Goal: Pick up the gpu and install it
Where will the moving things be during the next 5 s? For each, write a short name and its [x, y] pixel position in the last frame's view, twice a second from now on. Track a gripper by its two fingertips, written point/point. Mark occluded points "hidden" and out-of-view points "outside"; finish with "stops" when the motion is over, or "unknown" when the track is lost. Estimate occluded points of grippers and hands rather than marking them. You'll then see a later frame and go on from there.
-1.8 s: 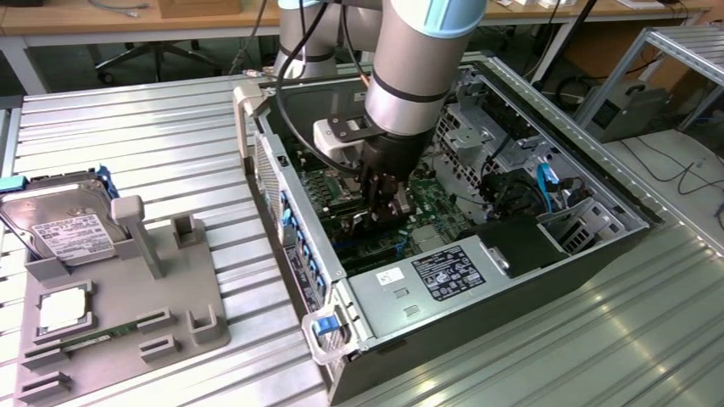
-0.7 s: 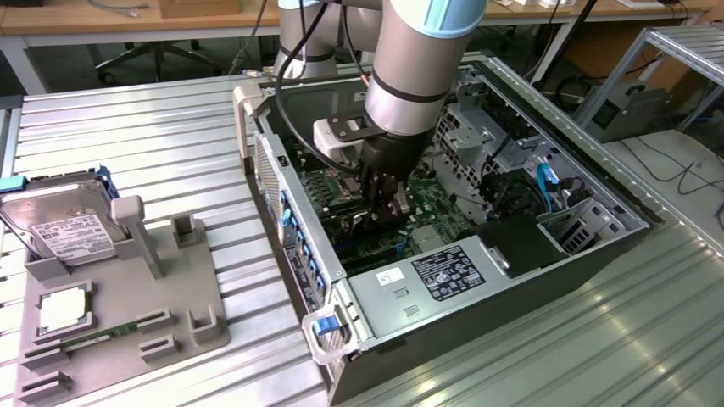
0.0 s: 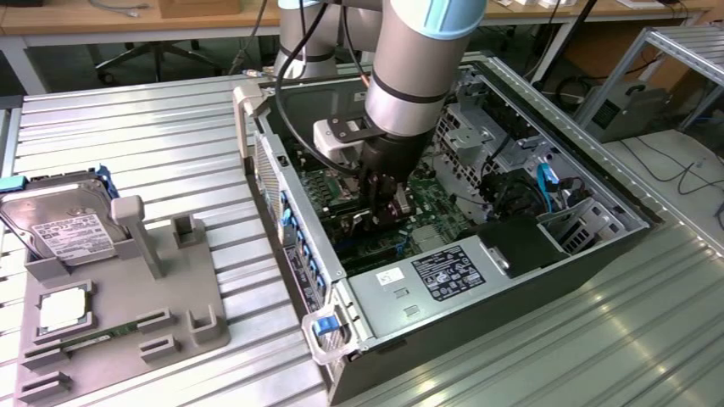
gripper: [365, 210]/[373, 225] [365, 209]/[374, 226] [365, 209]/[374, 226] [366, 214]/[370, 224] [362, 216]/[367, 226] [362, 216]/[367, 226] [361, 215]/[367, 227] [358, 205]/[372, 234] [357, 200]/[374, 233] [360, 188]/[378, 222] [362, 177]/[381, 212]

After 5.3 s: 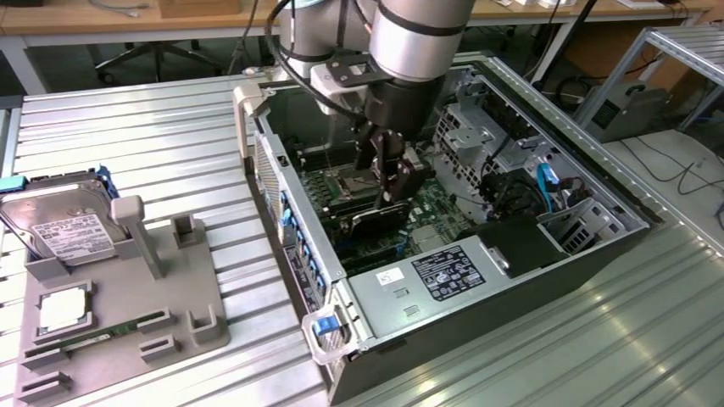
gripper: [364, 170]/[383, 205] [367, 156]/[387, 191] [367, 155]/[387, 190] [367, 155]/[387, 190] [367, 155]/[387, 190] [367, 155]/[387, 190] [370, 163]/[382, 185] [374, 171]/[378, 179] [376, 175]/[376, 175] [376, 175]/[376, 175] [374, 181]/[374, 181]

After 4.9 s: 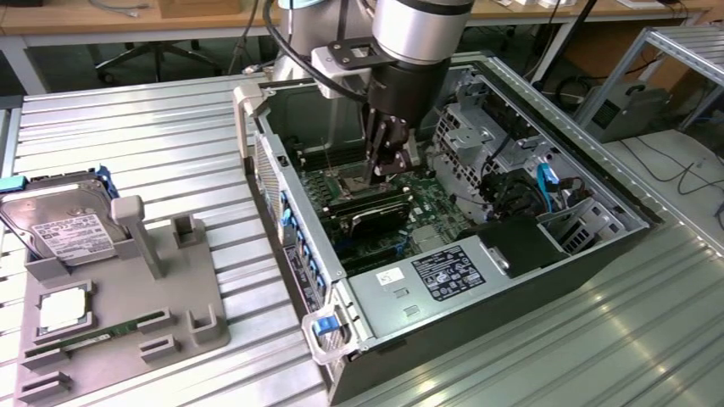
gripper: [374, 180]/[374, 180] [373, 185]/[373, 185] [371, 191]/[371, 191] [370, 196]/[370, 197] [368, 201]/[369, 201] [368, 200]/[368, 201] [366, 200]/[367, 200] [365, 204]/[366, 204] stops

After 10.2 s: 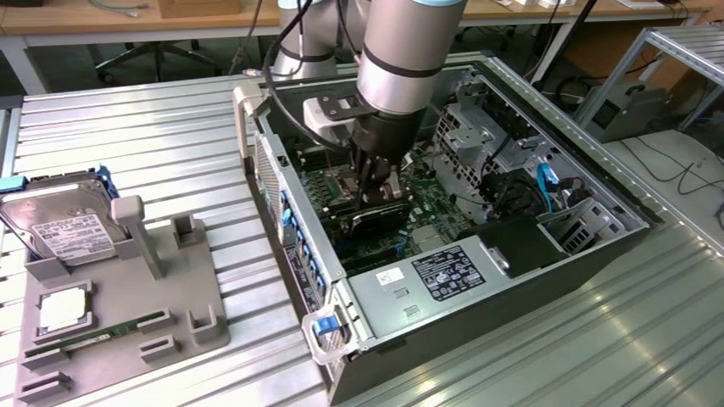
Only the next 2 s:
gripper: [363, 205]/[363, 205] [366, 195]/[366, 195] [368, 186]/[368, 187] [370, 177]/[370, 177] [372, 170]/[372, 171]

